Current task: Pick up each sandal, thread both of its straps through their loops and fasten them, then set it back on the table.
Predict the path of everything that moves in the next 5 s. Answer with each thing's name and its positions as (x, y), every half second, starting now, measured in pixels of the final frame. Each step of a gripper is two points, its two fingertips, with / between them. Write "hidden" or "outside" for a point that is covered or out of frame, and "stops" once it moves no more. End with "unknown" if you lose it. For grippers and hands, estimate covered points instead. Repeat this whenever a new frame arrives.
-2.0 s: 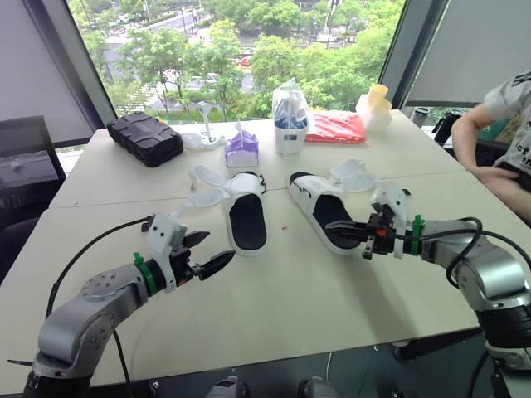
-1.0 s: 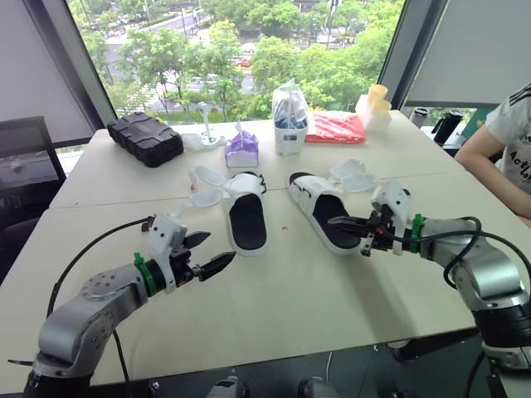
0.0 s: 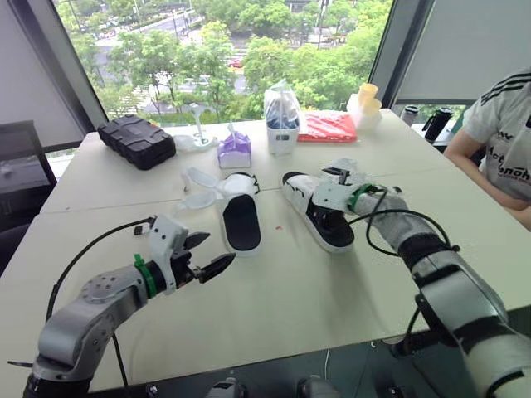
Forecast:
white sandal with black insole: (318, 210) (316, 209) (326, 201) (321, 240) (316, 278) (316, 286) (318, 286) (318, 287) (318, 287) stops
left gripper: (210, 234)/(236, 254) (207, 237)/(235, 256) (208, 234)/(236, 254) (224, 243)/(246, 271) (241, 253)/(257, 288) (257, 270)/(266, 294) (270, 287)/(273, 293) stops
right gripper: (307, 211)/(322, 170) (301, 199)/(310, 176) (309, 181)/(311, 172) (307, 221)/(301, 207) (304, 262)/(290, 241) (331, 266)/(322, 229) (328, 238)/(330, 214) (310, 219)/(312, 217) (292, 199)/(294, 198) (286, 188)/(288, 186) (296, 228)/(298, 225)

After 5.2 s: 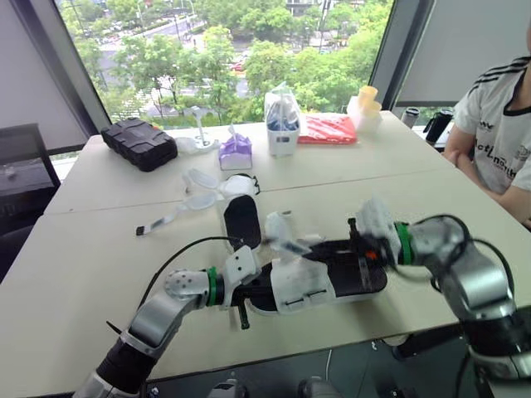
white sandal with black insole: (315, 282) (318, 287) (323, 287) (324, 288) (326, 288) (324, 287) (325, 287) stops
left gripper: (274, 287)/(275, 292) (275, 288)/(275, 292) (276, 292)/(277, 296) (280, 294)/(280, 298) stops
right gripper: (302, 256)/(304, 252) (320, 333)/(322, 329) (363, 362)/(336, 331) (392, 337)/(375, 293) (375, 362)/(365, 332) (332, 345)/(331, 318) (325, 314)/(326, 303) (313, 266)/(314, 264) (307, 242)/(308, 240) (308, 240)/(310, 238) (314, 260)/(316, 258)

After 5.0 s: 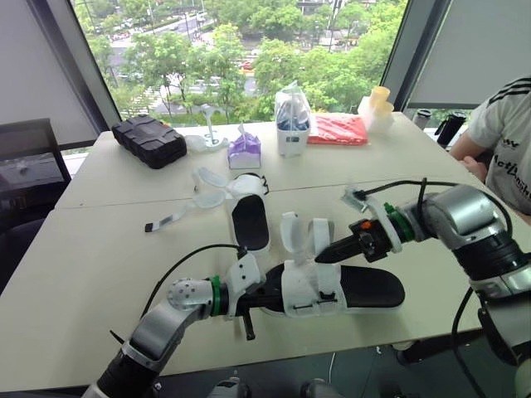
right gripper: (314, 260)/(316, 258) (314, 264)/(316, 261) (314, 265)/(315, 263) (317, 286)/(319, 283) (331, 314)/(330, 304) (364, 339)/(356, 305) (330, 345)/(334, 318) (324, 360)/(330, 347) (349, 395)/(350, 392) (352, 372)/(353, 370) (330, 309)/(332, 306)

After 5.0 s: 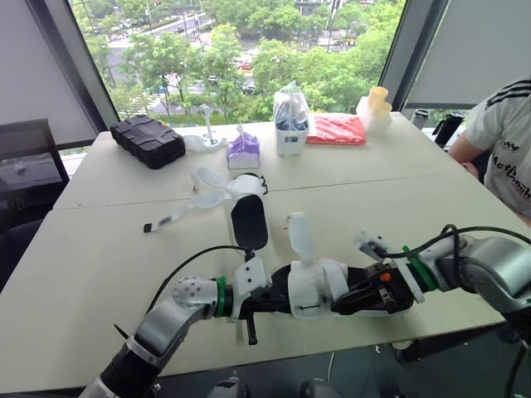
white sandal with black insole: (334, 289) (327, 276) (324, 273) (326, 274) (326, 274) (325, 274) (325, 274) (322, 272) (317, 268) (312, 263) (307, 259)
right gripper: (330, 309)/(332, 306) (315, 273)/(317, 269) (300, 237)/(301, 235) (297, 217)/(299, 214) (304, 251)/(305, 236) (306, 281)/(304, 256) (301, 282)/(298, 262) (296, 273)/(296, 255) (290, 260)/(296, 241) (285, 247)/(295, 227) (280, 233)/(295, 213)

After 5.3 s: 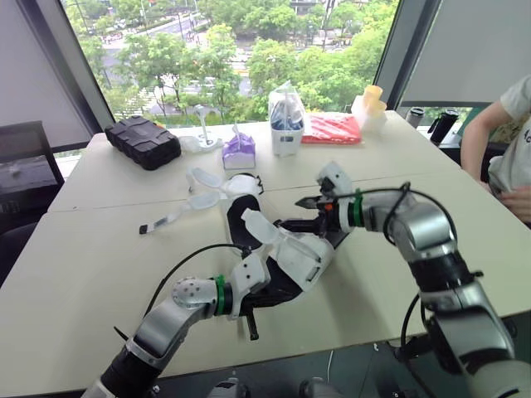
white sandal with black insole: (304, 256) (302, 257) (299, 257) (306, 260) (325, 268) (333, 279) (333, 282) stops
left gripper: (290, 295)/(290, 299) (288, 296)/(289, 300) (286, 297)/(287, 301) (283, 295)/(284, 299) (278, 289)/(279, 294) (284, 281)/(284, 286) (284, 283)/(285, 288) (289, 286)/(289, 291) stops
right gripper: (277, 226)/(295, 204) (289, 215)/(300, 198) (305, 217)/(314, 205) (324, 235)/(327, 233) (333, 259)/(334, 255) (329, 270)/(330, 265) (327, 275)/(328, 269) (348, 282)/(353, 269) (339, 252)/(343, 229) (313, 250)/(314, 241) (311, 244)/(312, 239)

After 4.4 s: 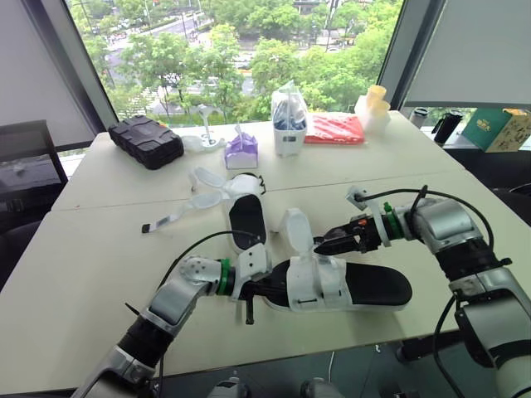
right gripper: (314, 250)/(315, 240) (309, 248)/(310, 242) (315, 230)/(317, 227) (314, 222)/(316, 219) (314, 216)/(316, 213) (317, 223)/(319, 219) (320, 247)/(327, 239) (319, 235)/(331, 223) (314, 218)/(327, 204) (295, 220)/(304, 211) (276, 222)/(280, 218)

